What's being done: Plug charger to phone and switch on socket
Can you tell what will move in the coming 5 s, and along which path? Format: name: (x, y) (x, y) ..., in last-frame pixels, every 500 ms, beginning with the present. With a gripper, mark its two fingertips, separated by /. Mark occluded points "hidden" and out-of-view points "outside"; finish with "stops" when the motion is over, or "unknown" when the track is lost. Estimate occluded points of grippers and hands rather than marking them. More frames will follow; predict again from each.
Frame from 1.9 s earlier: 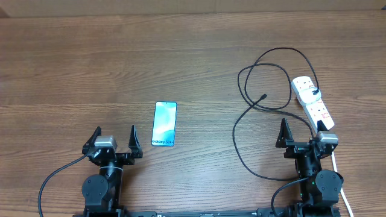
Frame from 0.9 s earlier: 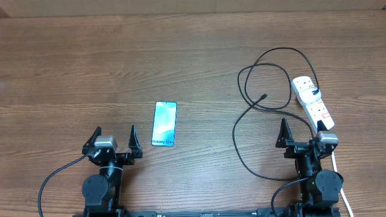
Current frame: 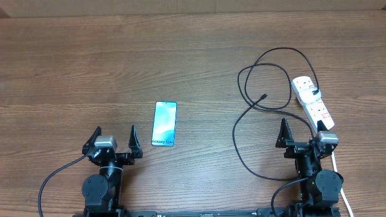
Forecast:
robot's left gripper: (101, 129)/(133, 127) (101, 129)/(133, 127) (101, 129)/(133, 127) (101, 129)/(133, 127) (101, 129)/(133, 127) (108, 129)/(139, 130) (103, 110)/(137, 111) (130, 92)/(166, 95) (144, 101)/(174, 105) (150, 112)/(178, 115) (150, 123)/(177, 125)

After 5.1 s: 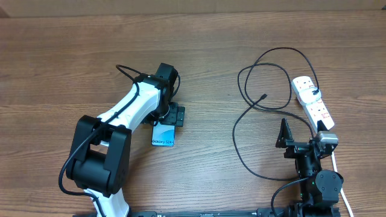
Galaxy phone with blue screen: (164, 124) (164, 124) (165, 124) (166, 124) (179, 126) (198, 120) (207, 107) (210, 96) (210, 93) (210, 88) (210, 86)
robot's left gripper: (151, 122)/(178, 124) (150, 125)/(177, 126) (153, 125)/(175, 126) (156, 125)/(175, 126) (171, 128)/(189, 126) (192, 125)/(205, 119) (208, 114)/(213, 103) (207, 102)/(211, 85) (207, 102)/(211, 83) (208, 94)/(212, 81) (207, 91)/(212, 82)
robot's right gripper: (285, 120)/(318, 121) (285, 120)/(318, 121) (285, 120)/(318, 121) (285, 120)/(318, 121) (285, 120)/(318, 121) (285, 120)/(318, 121) (285, 120)/(318, 121) (285, 120)/(318, 121) (285, 120)/(318, 121) (285, 120)/(318, 121) (279, 120)/(303, 121)

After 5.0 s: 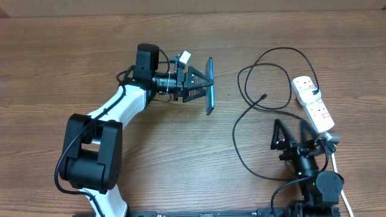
Galaxy phone with blue screen: (210, 86) (210, 86) (216, 93) (223, 100) (224, 99) (219, 92) (215, 87) stops
robot's left gripper: (207, 91)/(212, 82) (207, 91)/(212, 82) (209, 95)/(213, 83) (224, 109)/(231, 95) (224, 107)/(230, 89) (218, 100)/(224, 82) (212, 97)/(218, 78) (212, 96)/(217, 77) (212, 96)/(218, 77) (216, 98)/(221, 79) (215, 98)/(221, 79)
robot's right gripper: (279, 120)/(303, 121) (252, 141)/(267, 134) (270, 157)/(295, 154) (272, 167)/(298, 156) (270, 127)/(296, 124) (240, 116)/(262, 116) (210, 108)/(237, 101) (209, 97)/(229, 93) (209, 95)/(224, 93) (216, 92)/(221, 91) (220, 90)/(220, 90)

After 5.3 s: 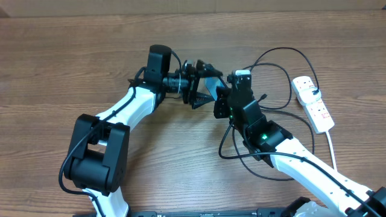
Galaxy phone with blue screen: (217, 88) (229, 85) (244, 103) (212, 113) (183, 121) (177, 126) (175, 130) (169, 131) (162, 132) (175, 128) (178, 125)
robot's left gripper: (215, 97)/(222, 73) (192, 73)/(194, 56) (153, 111)/(169, 93) (130, 135)/(149, 123) (161, 130)/(164, 111) (177, 132)/(178, 115) (174, 124)/(174, 117) (173, 123)/(173, 122) (158, 124)/(158, 124) (174, 122)/(174, 121) (181, 116)/(181, 115)
robot's right gripper: (220, 89)/(220, 89) (233, 87)/(233, 87) (248, 103)/(248, 103) (225, 101)/(225, 101) (192, 124)/(192, 124) (185, 127)/(185, 127) (180, 132)/(180, 132) (180, 131)/(181, 135) (205, 120)/(221, 134) (253, 82)/(272, 98) (255, 92)/(267, 101)

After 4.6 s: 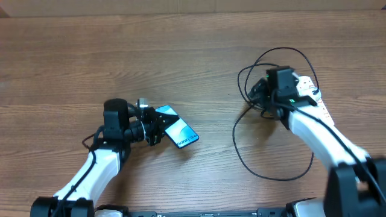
Galaxy phone with blue screen: (177, 127) (178, 125) (179, 124) (179, 125) (169, 121) (164, 100) (168, 95) (183, 98) stops
black charger cable plug: hidden hidden hidden hidden hidden (210, 138) (195, 143) (191, 133) (191, 133) (190, 132) (188, 131)
robot's left gripper: (178, 119)/(178, 119) (181, 116)/(181, 115) (181, 116)/(181, 116) (181, 117)/(181, 116) (173, 112)/(173, 111) (170, 86)/(170, 86) (178, 87)/(178, 86) (192, 89)/(192, 89) stops
robot's right gripper: (255, 88)/(271, 101) (256, 92)/(268, 101) (254, 96)/(262, 102) (258, 100)/(258, 100) (260, 83)/(260, 83) (227, 134)/(227, 134) (198, 154)/(198, 154) (193, 145)/(193, 145) (193, 144)/(193, 144) (191, 144)/(192, 144) (190, 142)/(190, 142)

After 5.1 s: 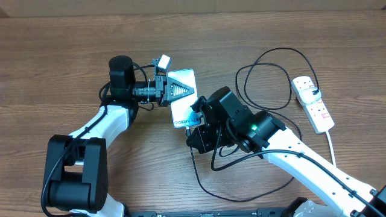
Galaxy phone with blue screen: (184, 98) (184, 98) (183, 98) (182, 96) (181, 93) (179, 89) (177, 88) (174, 88) (173, 85) (177, 87) (182, 89)
black charger cable plug: (188, 131) (188, 131) (188, 130) (187, 128) (186, 125) (186, 121) (190, 120) (197, 121) (195, 130) (191, 128) (188, 125)
robot's left gripper: (193, 91)/(194, 91) (193, 91)/(193, 90) (193, 91)/(193, 90) (192, 89)/(192, 89) (190, 84)/(190, 83) (189, 82)/(189, 81) (186, 80)/(186, 79) (182, 81)/(182, 81) (181, 77)/(181, 77) (188, 79)/(188, 79) (190, 80)/(190, 80)
robot's right gripper: (190, 142)/(190, 142) (190, 142)/(190, 142) (190, 141)/(190, 141) (189, 138)/(189, 138) (186, 131)/(186, 131) (188, 129)/(188, 129) (189, 124)/(189, 124) (202, 135)/(202, 135) (195, 138)/(195, 138) (191, 134)/(191, 134) (190, 132)/(190, 132)

